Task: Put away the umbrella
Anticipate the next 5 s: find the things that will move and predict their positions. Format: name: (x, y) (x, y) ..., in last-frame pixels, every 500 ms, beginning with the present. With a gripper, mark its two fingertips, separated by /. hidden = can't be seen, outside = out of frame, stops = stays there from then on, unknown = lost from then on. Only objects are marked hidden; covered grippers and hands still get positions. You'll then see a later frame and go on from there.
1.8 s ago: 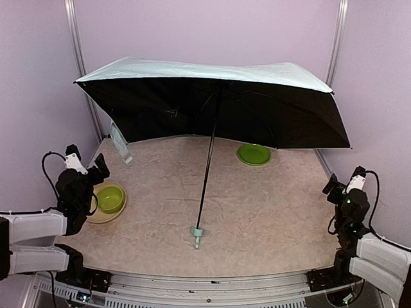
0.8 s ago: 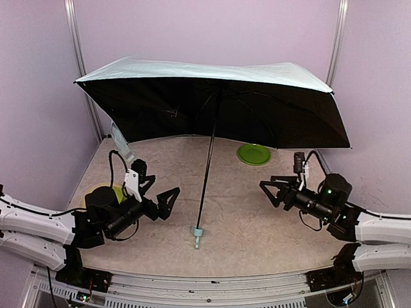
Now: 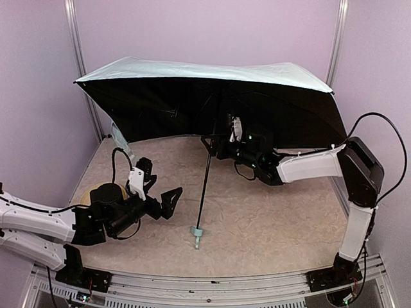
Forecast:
mint umbrella with black lining: (213, 119) (212, 112) (205, 97) (203, 88) (205, 85) (207, 82) (209, 84) (210, 84) (211, 89) (213, 95) (216, 99)
robot's left gripper: (157, 177)/(181, 189) (175, 173)/(198, 186) (192, 167)/(208, 175) (203, 169)/(204, 170) (205, 175)/(206, 176) (208, 182)/(208, 183) (211, 187)/(212, 188) (212, 189)/(213, 190) (212, 186)/(213, 187) (203, 183)/(203, 184) (204, 186)/(204, 187)
robot's right gripper: (202, 138)/(212, 138) (207, 134)/(209, 134) (197, 115)/(199, 115) (195, 114)/(198, 114) (193, 108)/(210, 107) (212, 87)/(221, 86) (212, 66)/(214, 72) (215, 70)/(215, 74) (214, 73)/(214, 75) (206, 81)/(208, 82) (205, 96)/(208, 96)

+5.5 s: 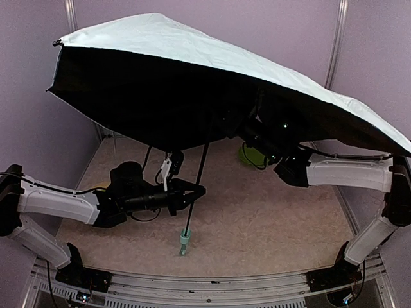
mint umbrella with black lining: (218, 103) (207, 165) (226, 169) (254, 158) (282, 147) (275, 165) (231, 197) (215, 207) (220, 205) (207, 204) (189, 203)
robot's left gripper: (203, 186)/(204, 187) (200, 161)/(200, 162) (199, 161)/(203, 164) (207, 195)/(210, 216) (141, 154)/(141, 192) (132, 100)/(144, 107) (189, 119)/(204, 137) (191, 119)/(205, 138) (200, 143)/(209, 154) (199, 150)/(205, 159) (158, 124)/(166, 128)
robot's right gripper: (207, 106)/(209, 106) (186, 150)/(189, 148) (190, 147)/(193, 146) (252, 97)/(256, 98) (292, 90)/(296, 90) (262, 119)/(266, 115) (201, 164)/(202, 158) (194, 172)/(196, 167) (198, 179)/(200, 174) (195, 186)/(202, 166) (252, 186)/(267, 166)

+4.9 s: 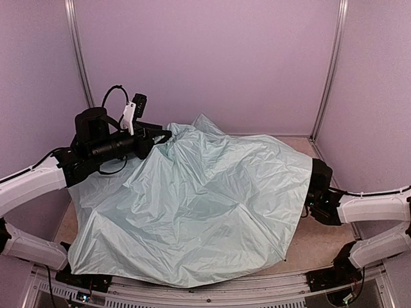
mint umbrella with black lining: (191, 204) (182, 200) (183, 203) (192, 211) (200, 219) (207, 218) (212, 214) (218, 210) (222, 201) (221, 206) (219, 217)
robot's left gripper: (163, 129)/(171, 133) (154, 120)/(163, 125) (178, 135)/(185, 144) (215, 158)/(216, 171) (217, 155)/(217, 167) (163, 114)/(173, 136) (166, 172)/(178, 196) (198, 170)/(208, 194) (207, 172)/(212, 192) (190, 173)/(202, 192) (189, 182)/(201, 203)
robot's right gripper: (239, 187)/(252, 167) (305, 156)/(329, 143) (271, 147)/(285, 126) (201, 192)/(203, 161) (198, 183)/(199, 171) (223, 165)/(225, 160) (234, 149)/(236, 147) (202, 176)/(202, 173) (199, 160)/(201, 156) (220, 167)/(231, 171) (247, 160)/(265, 158)

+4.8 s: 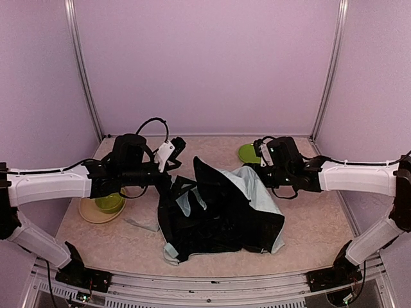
mint umbrella with black lining: (220, 213) (219, 220) (218, 225) (220, 226) (220, 172) (207, 132) (212, 214) (233, 199) (187, 114) (189, 106) (218, 120)
robot's left gripper: (181, 165)/(196, 185) (178, 217)/(186, 231) (179, 243)/(183, 249) (185, 239)/(185, 240) (173, 197)/(173, 198) (167, 168)/(168, 169) (175, 225)/(175, 226) (179, 198)/(179, 200) (156, 133)/(157, 134) (170, 144)/(170, 145) (184, 170)/(184, 171)
robot's right gripper: (236, 175)/(252, 177) (253, 167)/(269, 161) (239, 190)/(250, 183) (237, 190)/(247, 183) (245, 143)/(258, 133) (262, 153)/(276, 143) (255, 162)/(267, 151) (251, 142)/(265, 130) (251, 156)/(260, 143) (224, 151)/(228, 135) (238, 120)/(239, 119)

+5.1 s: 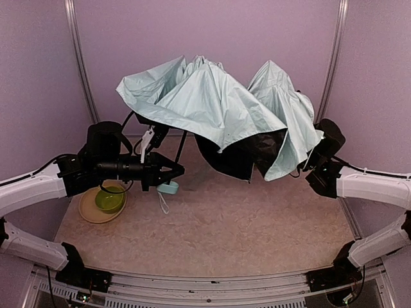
mint umbrella with black lining: (222, 122) (218, 165) (225, 197) (225, 213) (225, 217) (225, 216) (225, 216) (225, 217) (226, 207) (231, 194) (232, 191)
robot's left gripper: (183, 171)/(183, 171) (189, 210)/(189, 210) (187, 236)/(188, 237) (182, 244)/(182, 246) (181, 199)/(185, 218) (227, 208)/(225, 247) (248, 225)/(245, 251) (240, 205)/(240, 205) (211, 174)/(211, 175) (214, 176)/(214, 176) (218, 181)/(218, 181)
robot's right gripper: (239, 119)/(239, 119) (226, 158)/(230, 155) (226, 188)/(234, 177) (222, 197)/(230, 190) (222, 207)/(230, 202) (221, 207)/(229, 205) (220, 207)/(228, 205) (219, 209)/(226, 206) (221, 213)/(228, 209) (249, 182)/(267, 168) (239, 180)/(244, 168)

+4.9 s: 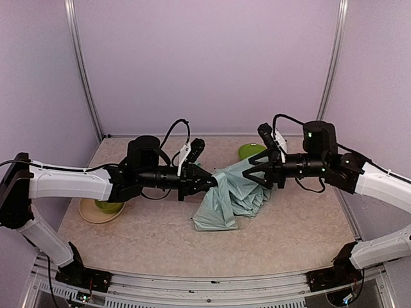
mint umbrella with black lining: (232, 191) (232, 191) (232, 192) (231, 194) (229, 199) (228, 204) stops
robot's left gripper: (218, 181)/(218, 181) (219, 187)/(219, 187) (219, 186)/(219, 187) (215, 189)/(215, 190) (201, 180)/(202, 208) (201, 178)/(204, 205) (215, 158)/(225, 182) (205, 173)/(212, 188) (208, 176)/(213, 189) (215, 180)/(215, 181) (216, 168)/(216, 168)
robot's right gripper: (244, 174)/(250, 162) (224, 199)/(227, 186) (220, 197)/(220, 195) (218, 193)/(218, 193) (225, 160)/(225, 160) (230, 142)/(230, 142) (231, 142)/(231, 142) (231, 144)/(231, 144) (230, 141)/(230, 141) (230, 144)/(230, 144) (225, 151)/(225, 151)

